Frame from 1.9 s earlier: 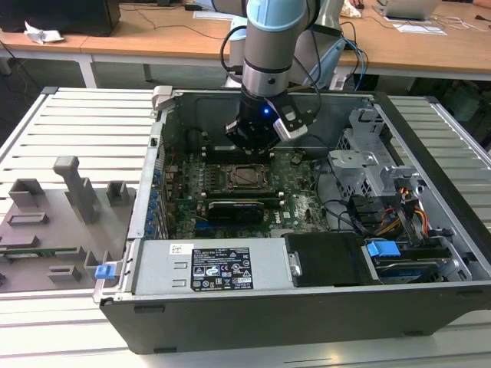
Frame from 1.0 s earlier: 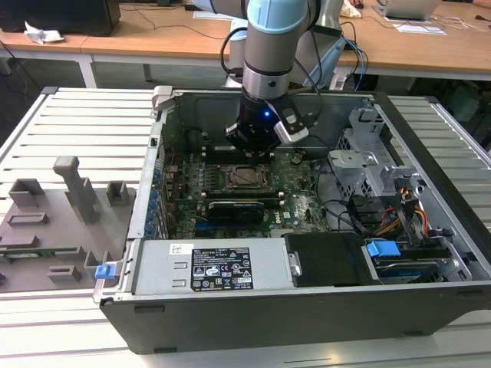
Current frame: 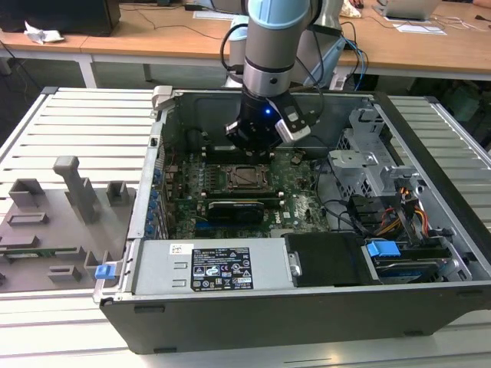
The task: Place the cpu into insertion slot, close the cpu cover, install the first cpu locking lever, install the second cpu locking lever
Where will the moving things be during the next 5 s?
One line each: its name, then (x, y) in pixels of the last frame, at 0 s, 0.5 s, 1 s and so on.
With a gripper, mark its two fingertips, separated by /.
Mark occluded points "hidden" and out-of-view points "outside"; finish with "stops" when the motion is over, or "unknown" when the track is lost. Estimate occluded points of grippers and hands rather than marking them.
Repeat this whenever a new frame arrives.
gripper: (255, 163)/(254, 163) (255, 163)/(254, 163) (255, 165)/(255, 165) (255, 168)/(255, 168) (256, 166)/(255, 166) (256, 165)/(256, 165) (256, 167)/(256, 167) (256, 169)/(256, 169) (256, 171)/(256, 171) (257, 174)/(257, 174) (257, 175)/(257, 175)

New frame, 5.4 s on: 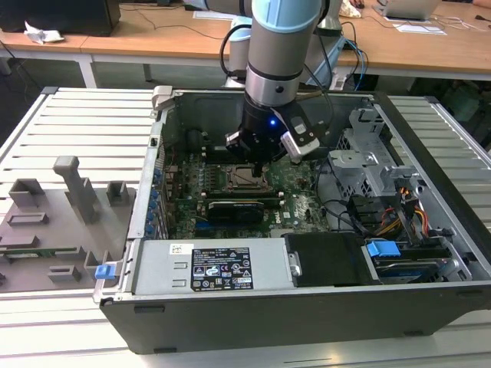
gripper: (257, 175)/(257, 175) (257, 177)/(257, 177) (258, 179)/(257, 179) (257, 178)/(257, 178) (258, 179)/(257, 179) (257, 181)/(257, 181) (252, 182)/(252, 182) (249, 182)/(248, 182) (246, 182)/(246, 182) (244, 184)/(244, 184) (241, 186)/(240, 186)

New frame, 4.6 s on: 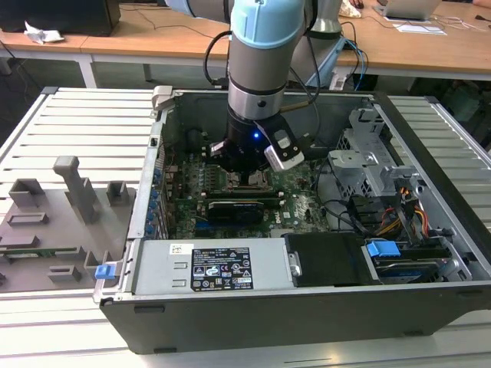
gripper: (244, 184)/(243, 184) (240, 186)/(239, 186) (238, 185)/(238, 185) (237, 185)/(237, 185) (237, 184)/(236, 184) (235, 184)/(234, 184) stops

